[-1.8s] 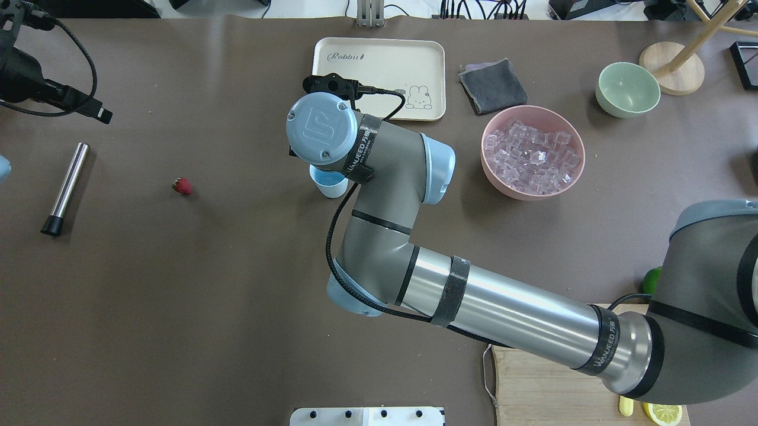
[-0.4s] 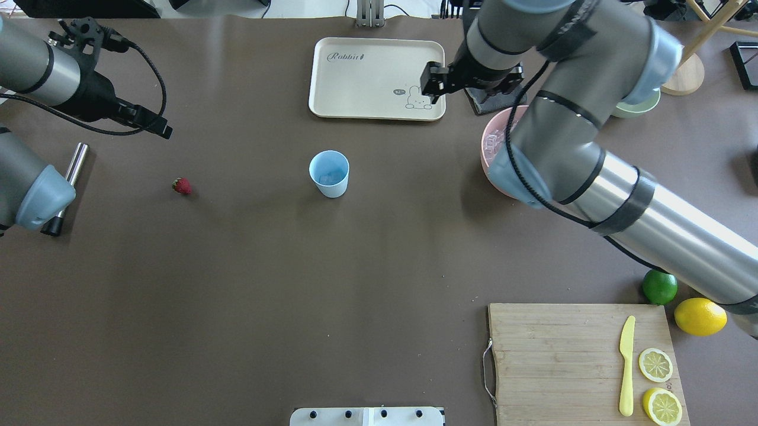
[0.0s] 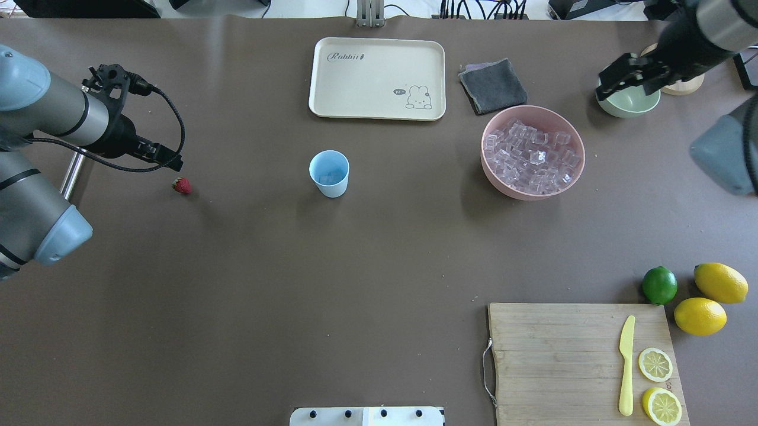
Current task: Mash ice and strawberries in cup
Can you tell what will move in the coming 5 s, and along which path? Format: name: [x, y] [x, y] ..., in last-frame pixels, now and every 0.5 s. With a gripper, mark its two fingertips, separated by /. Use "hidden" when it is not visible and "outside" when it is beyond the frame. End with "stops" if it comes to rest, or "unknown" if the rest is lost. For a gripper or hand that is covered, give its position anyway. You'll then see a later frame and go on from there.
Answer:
red strawberry: [182, 186] [182, 186] [182, 186] [182, 186] [183, 186] [185, 187] [187, 186] hidden [240, 141] [309, 152] [327, 158]
robot's left gripper: [140, 152]/[178, 165] [146, 166]/[183, 179] [153, 168]/[190, 180] [158, 172]/[194, 183] [167, 177]/[190, 184] [172, 180]/[192, 186] [175, 183]/[193, 188] [185, 175]/[199, 178] [232, 138]/[247, 142] [299, 149]/[315, 153] [318, 154]/[334, 159]
robot's right gripper: [597, 96]/[641, 90] outside outside outside outside outside outside outside outside stops

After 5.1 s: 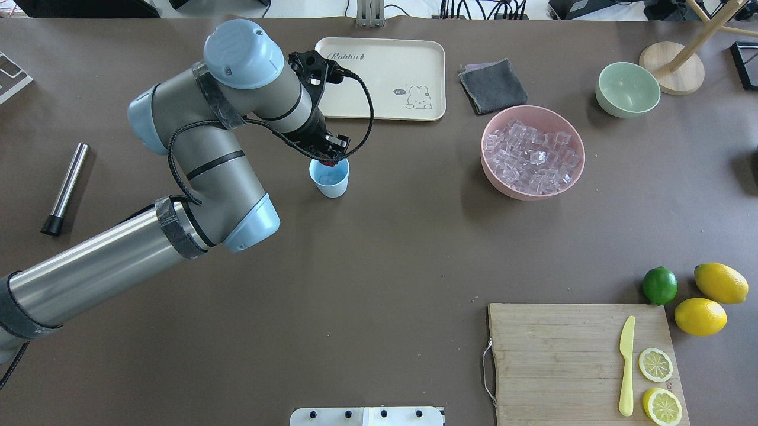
red strawberry: [329, 159] [328, 174] [328, 180] stops
steel muddler with black tip: [66, 189] [66, 189] [66, 189] [66, 189] [66, 189] [66, 189] [66, 189] [65, 189] [87, 164] [112, 136] [170, 109]
robot's left gripper: [319, 155]/[335, 160] [317, 158]/[335, 163] [288, 140]/[329, 148] [163, 97]/[205, 99] [66, 113]/[108, 119] [42, 133]/[83, 139] [54, 149]/[93, 155] [59, 156]/[95, 163] [77, 159]/[90, 161] [103, 127]/[114, 130] [165, 50]/[177, 52]

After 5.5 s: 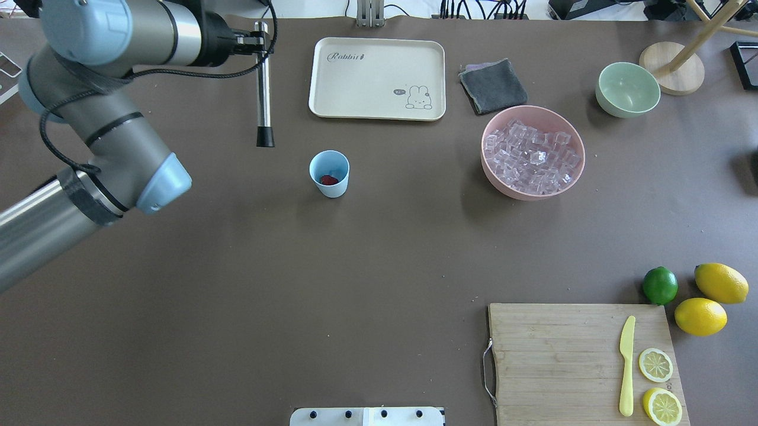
steel muddler with black tip: [263, 85] [315, 93] [321, 91] [329, 108] [331, 112] [328, 115] [327, 101] [324, 81] [325, 104] [326, 127] [325, 116]
robot's left gripper: [255, 46]/[268, 47] [309, 57]/[322, 56] [310, 50]/[323, 50] [319, 71]/[332, 71] [323, 77]/[335, 77] [319, 82]/[332, 82] [318, 62]/[331, 62] [314, 40]/[327, 40] [314, 65]/[327, 65] [319, 92]/[331, 93] [322, 85]/[334, 87]

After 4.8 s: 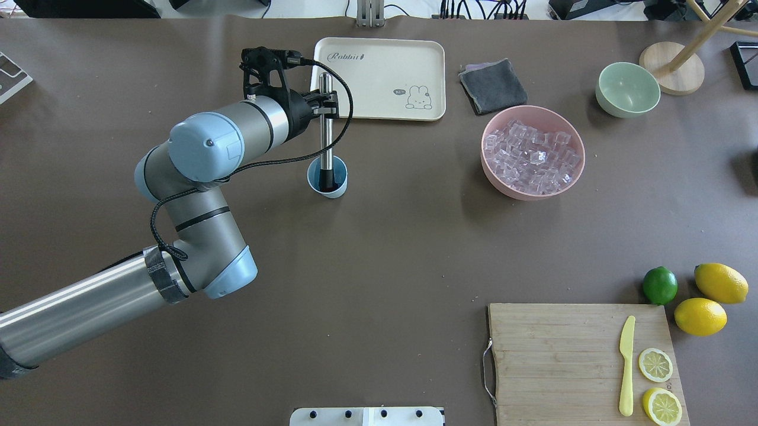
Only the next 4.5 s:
steel muddler with black tip: [326, 131] [309, 101] [221, 87] [129, 87] [75, 150] [83, 177] [86, 189] stops
robot's left gripper: [321, 95]/[333, 96] [314, 58]/[327, 59] [249, 29]/[262, 29] [132, 55]/[144, 56] [86, 124]/[97, 126] [93, 157]/[105, 160] [53, 122]/[85, 126] outside/[4, 61] outside outside

